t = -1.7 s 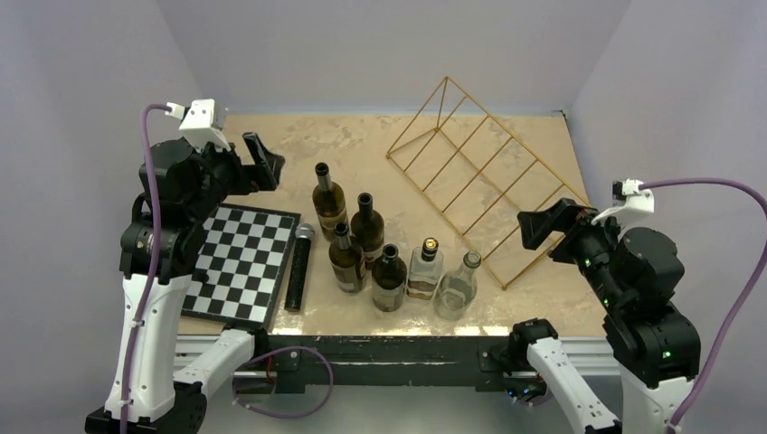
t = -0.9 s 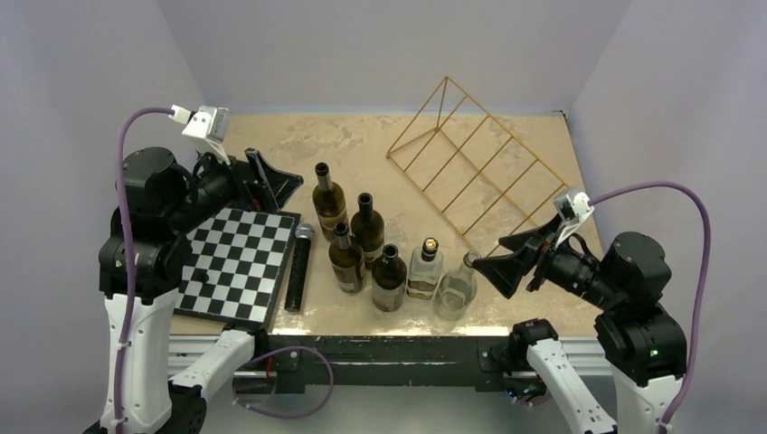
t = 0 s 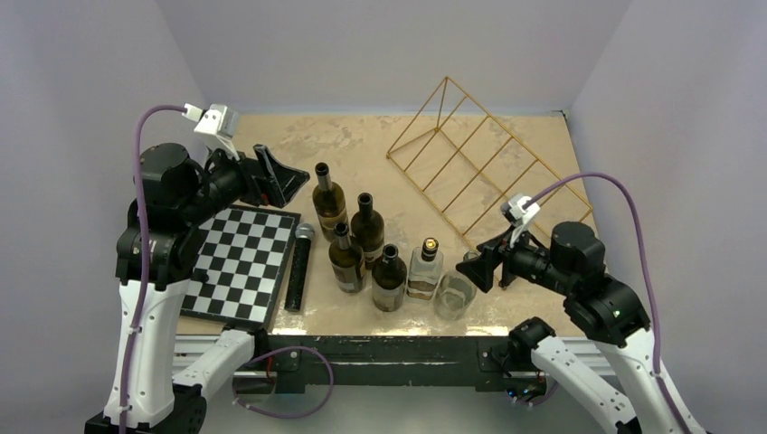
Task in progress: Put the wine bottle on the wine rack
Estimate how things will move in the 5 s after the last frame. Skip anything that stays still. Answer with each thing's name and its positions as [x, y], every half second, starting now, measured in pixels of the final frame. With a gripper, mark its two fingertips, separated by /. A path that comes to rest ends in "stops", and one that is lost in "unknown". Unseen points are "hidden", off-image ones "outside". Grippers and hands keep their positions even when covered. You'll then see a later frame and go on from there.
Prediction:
clear round glass bottle: [457, 289] [467, 284] [478, 279] [491, 272] [509, 256] [509, 252] [508, 249] [513, 245] [518, 242] [522, 242] [526, 244]
robot's right gripper: [457, 263]/[476, 246] [456, 262]/[471, 246] [465, 249]/[475, 241] [498, 228]/[511, 224] [522, 207]/[537, 205] [516, 206]/[531, 207] [525, 201]/[539, 203] [536, 189]/[548, 193] [543, 183]/[555, 188] [557, 187]/[568, 194] [565, 191]/[575, 200]

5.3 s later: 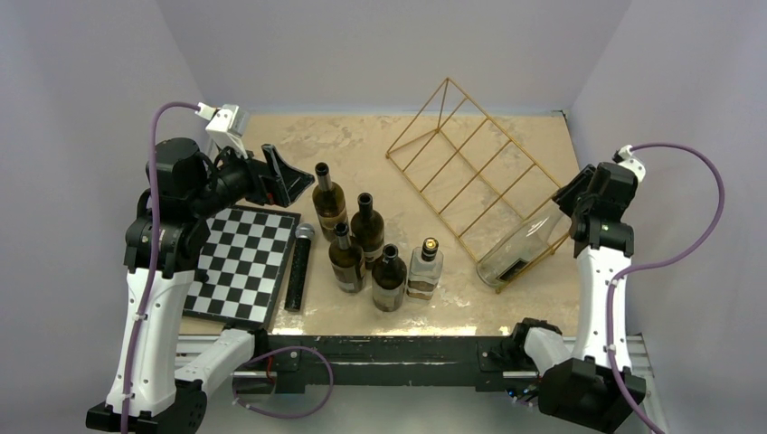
clear square bottle with gold cap: [424, 270] [424, 270] [424, 270] [424, 270] [426, 269] [429, 268] [433, 267] [453, 261] [470, 245] [472, 229] [474, 217]
robot's left gripper: [280, 169]/[312, 176] [280, 169]/[312, 176] [280, 169]/[312, 176] [288, 170]/[318, 179] [293, 172]/[322, 181] [293, 175]/[322, 181] [292, 176]/[322, 182] [289, 179]/[317, 190] [292, 183]/[319, 194] [296, 191]/[320, 202] [297, 193]/[322, 203]
robot's right gripper: [560, 192]/[570, 200] [554, 194]/[569, 206] [558, 194]/[585, 216] [501, 192]/[531, 193] [431, 250]/[449, 224] [412, 250]/[429, 227] [424, 241]/[432, 233] [452, 224]/[462, 219] [472, 207]/[484, 205] [477, 187]/[488, 187] [482, 175]/[494, 176]

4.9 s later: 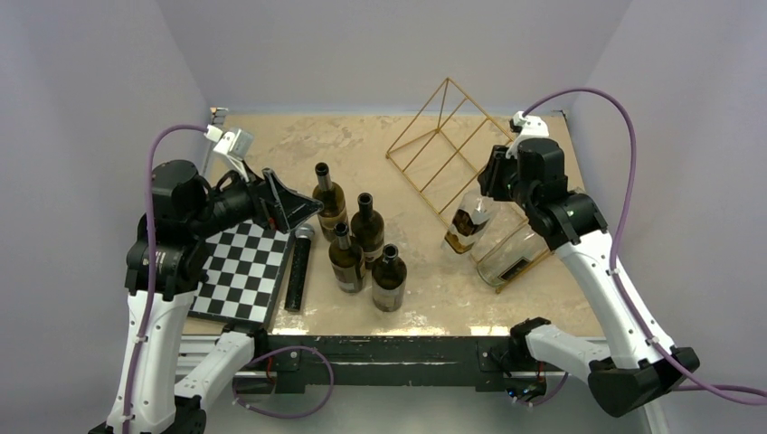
clear square bottle with gold cap: [473, 217] [478, 214] [481, 213] [483, 213] [487, 215] [493, 219] stops
robot's left gripper: [297, 193]/[321, 203] [298, 193]/[322, 202] [300, 193]/[324, 201] [300, 194]/[324, 202] [301, 195]/[325, 203] [301, 195]/[324, 204] [301, 196]/[325, 204] [301, 196]/[325, 204] [303, 207]/[326, 217] [302, 209]/[325, 220] [304, 212]/[327, 224]
robot's right gripper: [482, 176]/[493, 177] [488, 174]/[499, 175] [491, 174]/[501, 175] [495, 168]/[505, 170] [503, 170]/[513, 173] [509, 181]/[521, 188] [510, 183]/[532, 200] [515, 177]/[543, 195] [441, 226]/[461, 204] [396, 269]/[408, 235] [372, 269]/[386, 238]

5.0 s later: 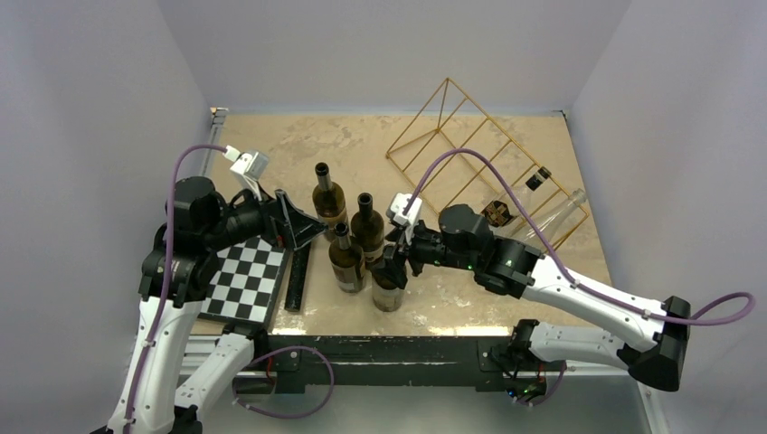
olive green wine bottle: [388, 281] [390, 281] [401, 277] [422, 236] [443, 213] [447, 205] [454, 192] [460, 191] [463, 193] [470, 193] [475, 194]
robot's right gripper: [371, 269]/[384, 239] [374, 261]/[378, 251] [385, 253]/[391, 243] [407, 203]/[416, 194] [437, 178]/[447, 174] [444, 166]/[455, 163] [457, 152]/[468, 151] [467, 153]/[478, 154] [472, 154]/[484, 156] [482, 157]/[495, 162] [486, 160]/[508, 170]

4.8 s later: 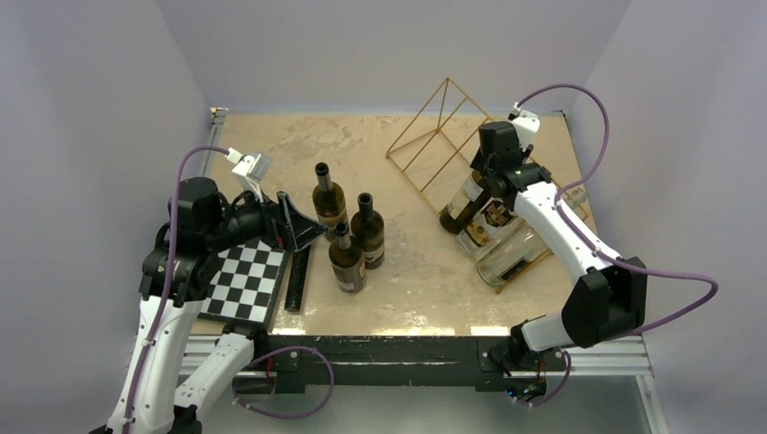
robot's right gripper: [485, 159]/[503, 167] [487, 160]/[513, 171] [480, 148]/[513, 156] [475, 150]/[502, 154] [493, 162]/[514, 168] [492, 163]/[511, 170] [488, 167]/[514, 177] [482, 143]/[516, 150] [392, 217]/[413, 193] [354, 208]/[372, 187] [354, 213]/[369, 198]

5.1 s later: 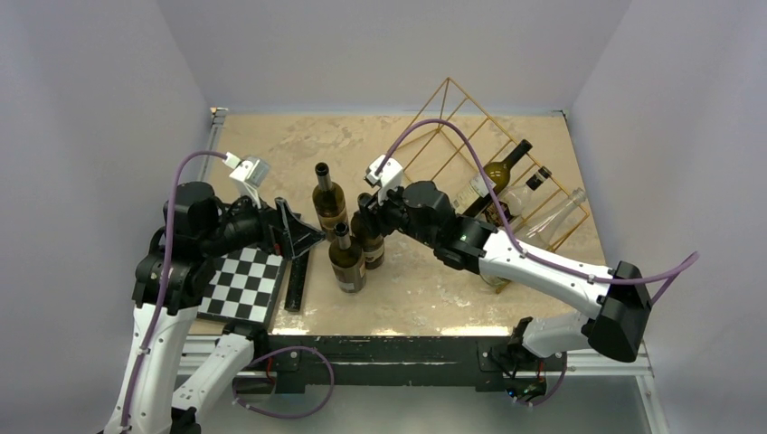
dark brown wine bottle: [368, 234] [368, 233] [382, 224] [424, 183] [433, 180] [439, 175] [444, 170] [445, 171] [449, 171] [454, 172] [455, 173]
robot's right gripper: [355, 214]/[369, 200] [356, 209]/[365, 201] [372, 196]/[381, 189] [427, 146]/[439, 143] [438, 139]/[449, 139] [447, 135]/[458, 136] [460, 128]/[470, 130] [459, 130]/[469, 133] [472, 131]/[481, 135] [472, 141]/[485, 149] [468, 140]/[490, 152]

